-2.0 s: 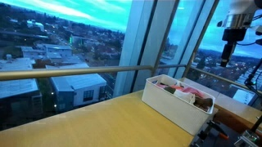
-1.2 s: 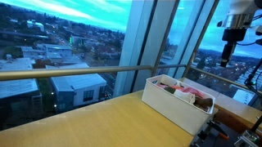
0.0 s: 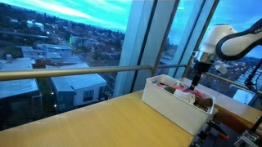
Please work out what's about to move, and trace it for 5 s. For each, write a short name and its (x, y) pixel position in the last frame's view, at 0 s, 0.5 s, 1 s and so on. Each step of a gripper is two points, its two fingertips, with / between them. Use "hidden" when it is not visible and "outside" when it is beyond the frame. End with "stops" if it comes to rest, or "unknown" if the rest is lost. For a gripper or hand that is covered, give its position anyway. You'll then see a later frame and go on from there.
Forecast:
pink printed shirt: (184, 91) (185, 94) (185, 94) (185, 93) (192, 79) (192, 60) (179, 61) (161, 99) (147, 130) stops
gripper: (193, 84)/(192, 89) (184, 100)/(183, 106) (181, 104)/(180, 108) (183, 97)/(183, 98) (194, 71)/(194, 72) (197, 35)/(197, 35) (177, 39)/(178, 39) (166, 72)/(167, 74) (170, 67)/(172, 74) (180, 68)/(180, 75) (178, 85)/(177, 91)

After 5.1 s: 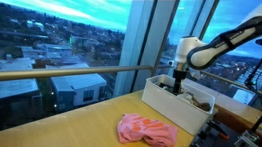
white towel: (182, 96) (182, 97) (182, 97) (183, 97) (183, 96) (183, 96) (183, 96) (183, 97) (183, 98) (182, 97) (178, 91)
brown plush toy: (198, 104) (198, 104) (198, 104) (199, 104) (199, 104) (199, 104) (199, 104) (199, 105) (198, 107) (196, 105) (192, 95)
gripper: (176, 89)/(175, 96) (171, 101)/(170, 108) (171, 103)/(171, 107) (174, 101)/(173, 101) (174, 80)/(174, 80) (174, 69)/(174, 70) (184, 82)/(185, 88) (194, 98)/(193, 105) (190, 104)/(189, 111) (188, 105)/(188, 108) (182, 95)/(182, 97)

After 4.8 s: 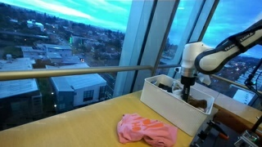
white towel: (180, 94) (175, 86) (170, 68) (158, 61) (130, 82) (126, 82) (106, 88) (117, 103) (124, 116) (123, 121) (122, 122)
brown plush toy: (194, 102) (189, 85) (188, 57) (184, 41) (173, 36) (157, 40) (140, 48) (149, 65) (160, 83) (163, 94) (163, 99)
gripper: (185, 101)/(184, 103) (180, 83)/(180, 84) (176, 54)/(177, 56) (169, 38)/(170, 39) (155, 33)/(157, 35) (136, 37)/(137, 40) (120, 46)/(121, 49) (138, 62)/(138, 64) (152, 83)/(152, 86) (153, 91)/(154, 95) (160, 78)/(161, 86)

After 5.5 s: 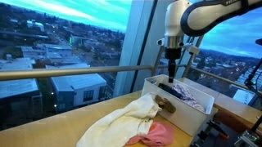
white plastic basket: (177, 104) (177, 104) (177, 104) (177, 104) (178, 105) (180, 106) stops
brown plush toy: (162, 103) (162, 103) (162, 103) (162, 103) (163, 104) (164, 107) (165, 110) stops
dark navy garment: (170, 93) (170, 93) (170, 93) (170, 95) (171, 97) (172, 97) (170, 89) (164, 67) (154, 57) (132, 77) (137, 91)
purple checkered cloth: (184, 95) (184, 95) (184, 95) (184, 96) (185, 98) (186, 100) (181, 98) (163, 86) (126, 87) (109, 108) (111, 116)
gripper: (170, 75)/(170, 82) (174, 73)/(173, 79) (174, 80)/(172, 85) (170, 93)/(168, 99) (169, 101)/(167, 107) (172, 104)/(172, 107) (169, 83)/(169, 84) (164, 56)/(164, 57) (153, 32)/(153, 33) (132, 47)/(132, 49) (134, 59)/(135, 61)

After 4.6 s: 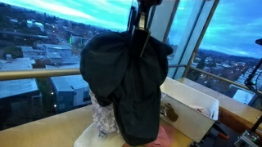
pink printed shirt: (144, 134) (144, 134) (144, 134) (144, 134) (144, 134) (144, 134) (144, 134) (143, 136) (141, 139) stops
white towel: (120, 125) (120, 125) (119, 125) (118, 126) (118, 126) (118, 126) (118, 126) (114, 127) (109, 130) stops
brown plush toy: (166, 111) (166, 111) (166, 113) (166, 114) (166, 114) (166, 114) (166, 114) (165, 116) (164, 120) stops
dark navy garment: (128, 82) (139, 93) (141, 110) (140, 114) (140, 114) (140, 114) (140, 114) (138, 115) (134, 117) stops
purple checkered cloth: (106, 113) (112, 116) (113, 124) (112, 126) (112, 126) (112, 126) (112, 126) (108, 127) (102, 129) stops
red plush vegetable with green leaves: hidden hidden hidden hidden hidden hidden hidden hidden (154, 86) (144, 89) (140, 103)
gripper: (129, 50)/(129, 52) (138, 63)/(138, 64) (147, 80)/(148, 84) (160, 70)/(161, 79) (176, 75)/(176, 82) (172, 97)/(173, 105) (171, 107)/(171, 113) (166, 97)/(166, 99) (157, 79)/(158, 81) (150, 85)/(150, 88) (145, 94)/(147, 104)

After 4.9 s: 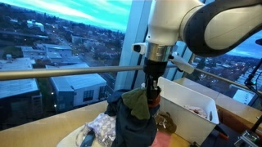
white plastic basket: (180, 109) (180, 109) (180, 109) (180, 109) (180, 109) (181, 109) (181, 109) (181, 109) (180, 106) (175, 98) (173, 94)
red plush vegetable with green leaves: (141, 102) (138, 104) (135, 102) (136, 97) (140, 103) (152, 119) (165, 134) stops
pale pink cloth: (196, 113) (196, 113) (196, 113) (196, 113) (196, 113) (196, 113) (196, 113) (196, 113) (195, 110) (189, 101) (186, 97)
gripper: (147, 95)/(148, 102) (143, 89)/(145, 102) (139, 89)/(141, 102) (144, 79)/(145, 90) (157, 71)/(158, 81) (170, 90)/(171, 99) (171, 100)/(173, 110) (170, 105)/(173, 115) (172, 106)/(172, 110) (172, 99)/(172, 100) (172, 95)/(172, 95)

